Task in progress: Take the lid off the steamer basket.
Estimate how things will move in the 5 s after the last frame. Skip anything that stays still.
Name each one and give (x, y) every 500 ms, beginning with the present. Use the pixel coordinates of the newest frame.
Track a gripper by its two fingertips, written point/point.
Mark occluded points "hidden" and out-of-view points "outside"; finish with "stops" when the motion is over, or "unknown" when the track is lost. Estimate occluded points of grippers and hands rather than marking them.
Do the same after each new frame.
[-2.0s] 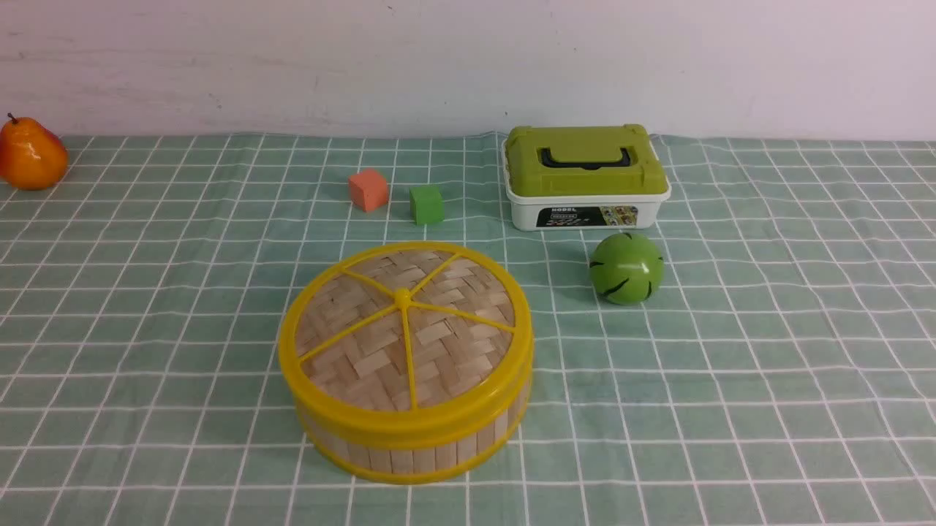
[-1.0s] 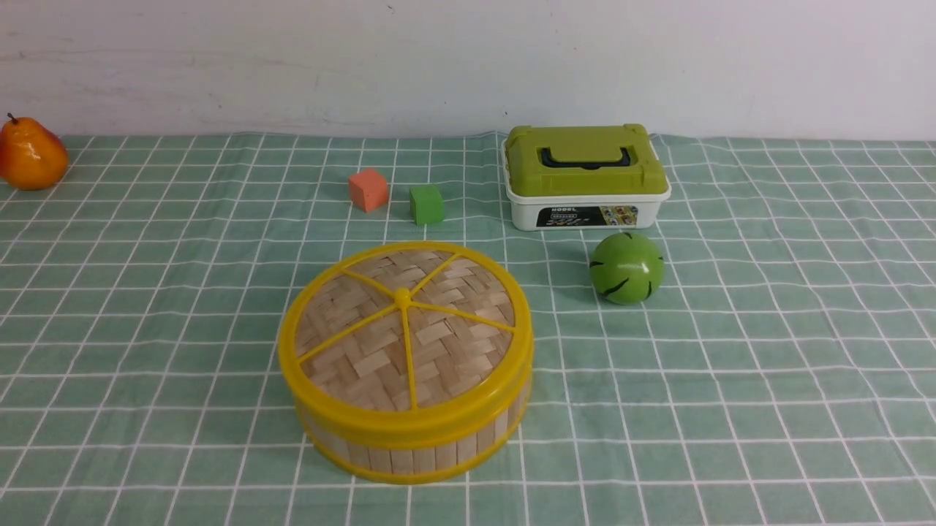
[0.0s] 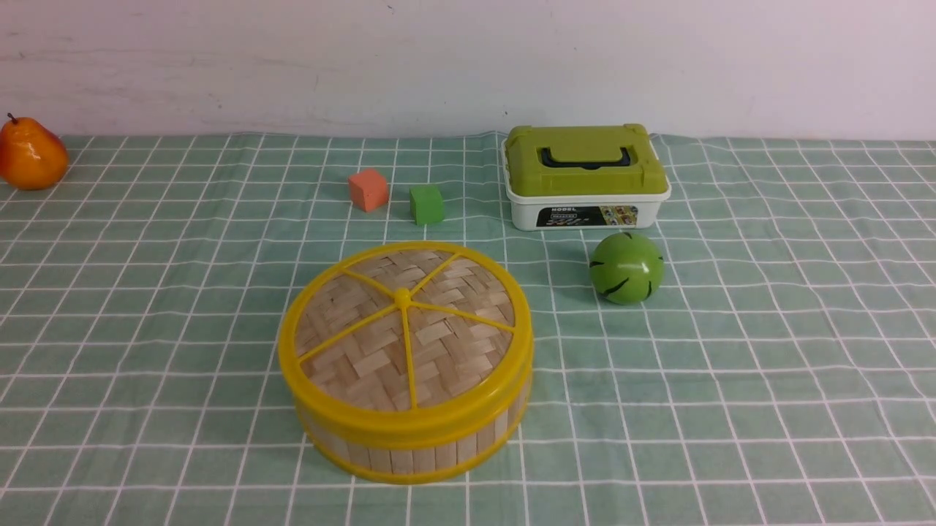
woven steamer lid with yellow rim: (407, 342) (407, 342) (407, 342) (407, 342) (407, 342) (407, 342) (407, 342) (407, 342) (466, 279) (637, 255) (739, 373)
robot's right gripper: outside outside outside outside (849, 245)/(852, 244) (542, 241)/(548, 237) (377, 266)/(419, 241) (370, 300)/(395, 286) (392, 272)/(401, 266) (655, 167)/(666, 162) (690, 313)/(700, 311)

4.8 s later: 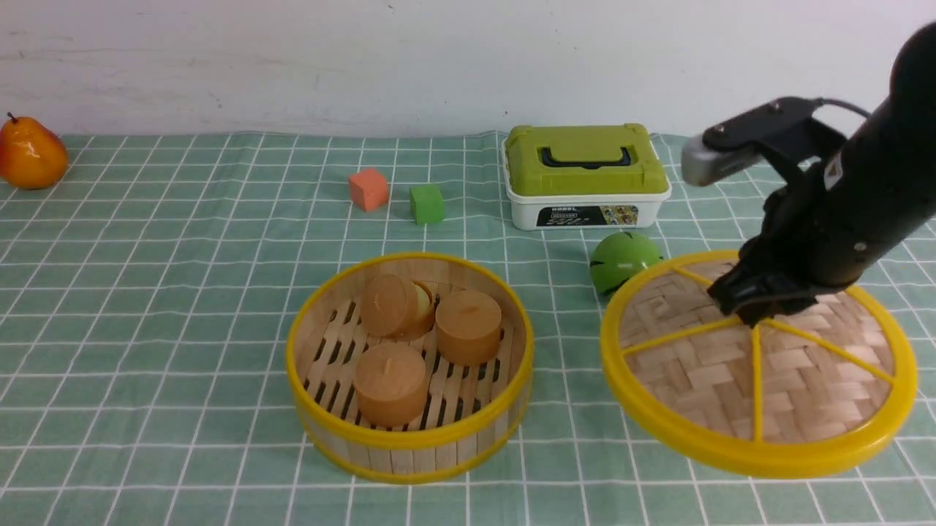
woven steamer lid with yellow rim: (759, 362) (708, 389) (687, 400) stops
robot's right gripper: (719, 301)/(730, 298) (665, 344)/(682, 341) (743, 253)/(794, 243) outside outside outside outside outside outside outside outside

